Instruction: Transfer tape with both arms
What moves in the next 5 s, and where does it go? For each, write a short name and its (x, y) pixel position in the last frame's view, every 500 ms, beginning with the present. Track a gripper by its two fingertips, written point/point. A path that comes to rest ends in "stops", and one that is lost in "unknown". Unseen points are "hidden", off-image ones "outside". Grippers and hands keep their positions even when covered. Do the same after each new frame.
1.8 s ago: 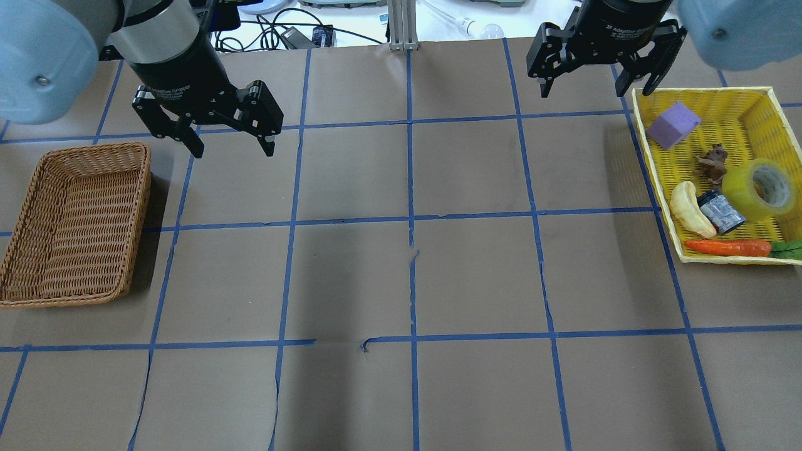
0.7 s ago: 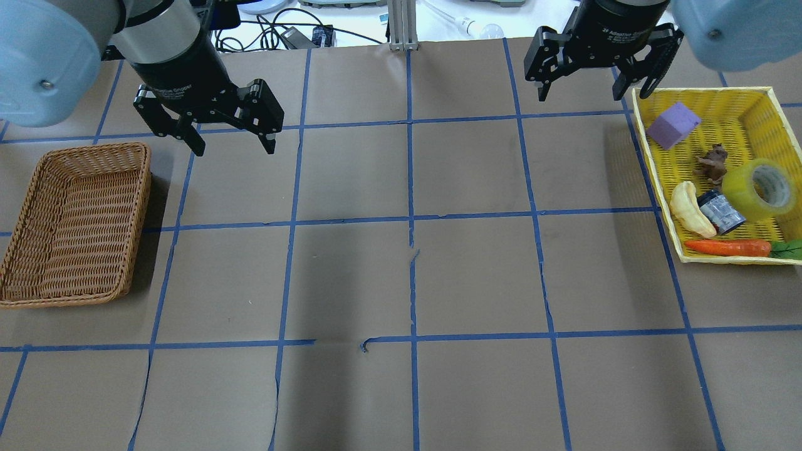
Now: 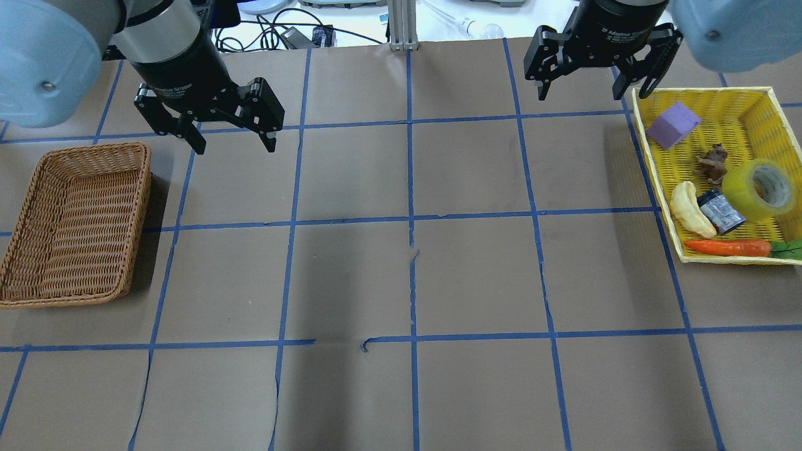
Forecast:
yellow tape roll: (759, 189) (759, 189) (759, 189) (759, 189) (759, 189) (759, 190) (757, 191) (758, 180) (750, 149) (635, 120) (513, 115)
robot's right gripper: (544, 94)/(613, 94) (545, 94)/(614, 94) (596, 80)/(665, 80) (723, 99)/(780, 90) (768, 139)/outside (741, 172)/(778, 172) (724, 181)/(750, 185) (741, 181)/(750, 182) (744, 141)/(755, 140) (620, 106)/(631, 105) (483, 108)/(493, 108)

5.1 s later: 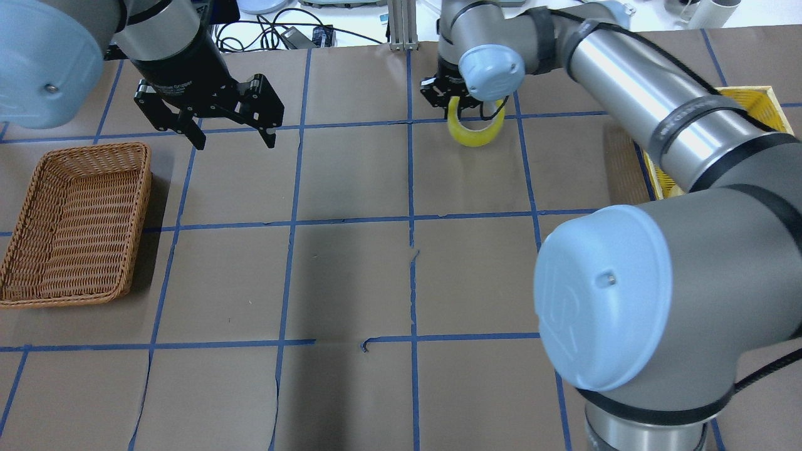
yellow tape roll: (476, 120) (427, 138) (415, 145) (411, 148) (411, 148) (411, 148) (411, 148) (410, 147) (386, 134) (363, 120) (244, 123)
robot's left gripper: (206, 145)/(270, 142) (206, 145)/(270, 142) (206, 144)/(270, 142) (213, 129)/(275, 125) (264, 108)/(318, 99) (331, 121)/(376, 110) (360, 137)/(400, 124) (374, 148)/(409, 135) (388, 147)/(398, 144) (352, 130)/(362, 127) (211, 125)/(221, 123)
robot's right gripper: (450, 115)/(459, 115) (397, 132)/(407, 134) (382, 132)/(406, 136) (444, 95)/(492, 100) (540, 120)/(601, 124) (557, 137)/(623, 141) (557, 112)/(625, 115) stops

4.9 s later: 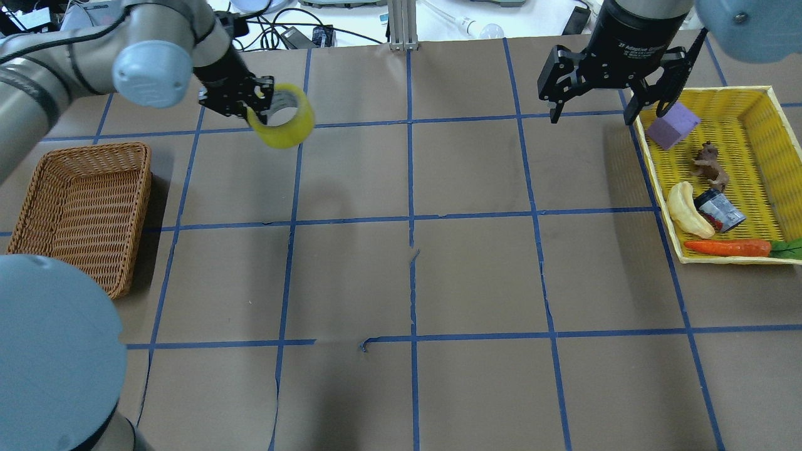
yellow tape roll: (281, 116) (140, 141) (70, 180) (80, 207) (88, 214) stops
robot's left gripper: (252, 123)/(262, 121) (104, 139)/(114, 138) (38, 182)/(47, 183) (57, 205)/(66, 206) (37, 190)/(70, 194) (23, 118)/(69, 124) (111, 87)/(170, 83) (180, 122)/(240, 115) (187, 148)/(248, 141) stops

